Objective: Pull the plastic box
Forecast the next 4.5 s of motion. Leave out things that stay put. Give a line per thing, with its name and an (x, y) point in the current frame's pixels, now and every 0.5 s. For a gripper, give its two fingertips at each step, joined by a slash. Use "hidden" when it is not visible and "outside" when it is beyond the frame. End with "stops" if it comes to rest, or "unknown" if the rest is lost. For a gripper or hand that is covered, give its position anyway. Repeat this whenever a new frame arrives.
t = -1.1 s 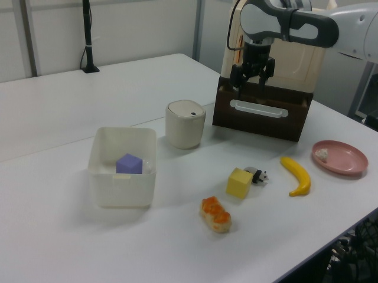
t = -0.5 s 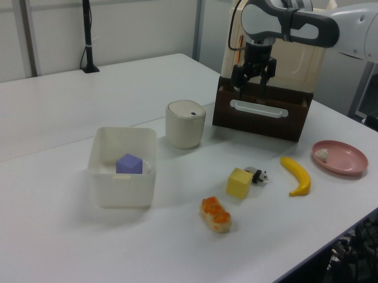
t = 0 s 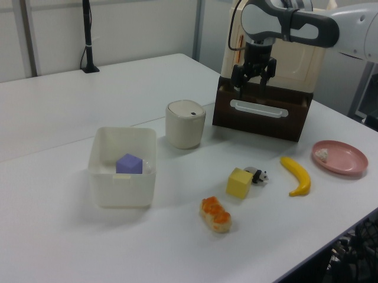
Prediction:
translucent white plastic box: (123, 166) (123, 166) (123, 166) (123, 166) (123, 166) (123, 166) (123, 166) (130, 167) (136, 167) (136, 167)
gripper: (262, 91)/(240, 97) (262, 91)/(240, 97) (260, 92)/(238, 99) (248, 96)/(228, 104) (210, 111)/(198, 120) (163, 126)/(158, 142) (142, 149)/(140, 167) (167, 142)/(168, 158) (183, 139)/(184, 154) (211, 107)/(210, 119)

